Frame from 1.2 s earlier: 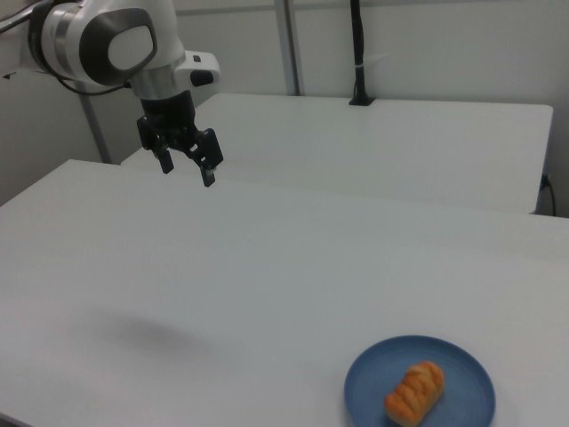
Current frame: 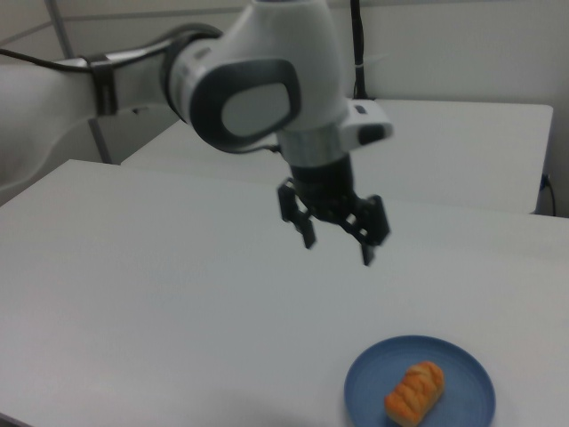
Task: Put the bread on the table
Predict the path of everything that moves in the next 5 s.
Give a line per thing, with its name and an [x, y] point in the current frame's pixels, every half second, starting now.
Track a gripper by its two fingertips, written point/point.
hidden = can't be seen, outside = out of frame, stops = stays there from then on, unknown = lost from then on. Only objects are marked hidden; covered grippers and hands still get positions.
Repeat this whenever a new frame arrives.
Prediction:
golden bread roll: [414, 394] [414, 394] [415, 394] [416, 395] [390, 370] [320, 304] [251, 237] [116, 220] [19, 227] [5, 270] [0, 289]
robot gripper: [310, 246]/[367, 263] [362, 324]/[419, 348] [395, 375]/[444, 399] [402, 385]/[432, 401] [380, 366]/[398, 377] [311, 299]/[328, 309] [243, 233]/[258, 241] [107, 219]/[121, 225] [11, 226]/[22, 232] [3, 268]/[6, 274] [0, 276]/[4, 282]

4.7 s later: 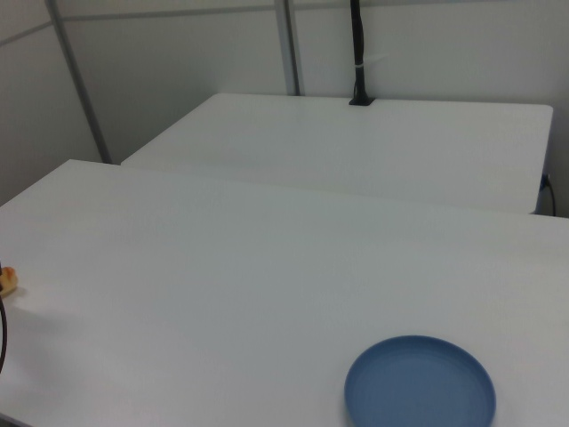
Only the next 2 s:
robot gripper: [0, 285]/[0, 290] [0, 270]/[7, 278] [0, 255]/[13, 265] [0, 241]/[20, 253] [126, 197]/[159, 207]

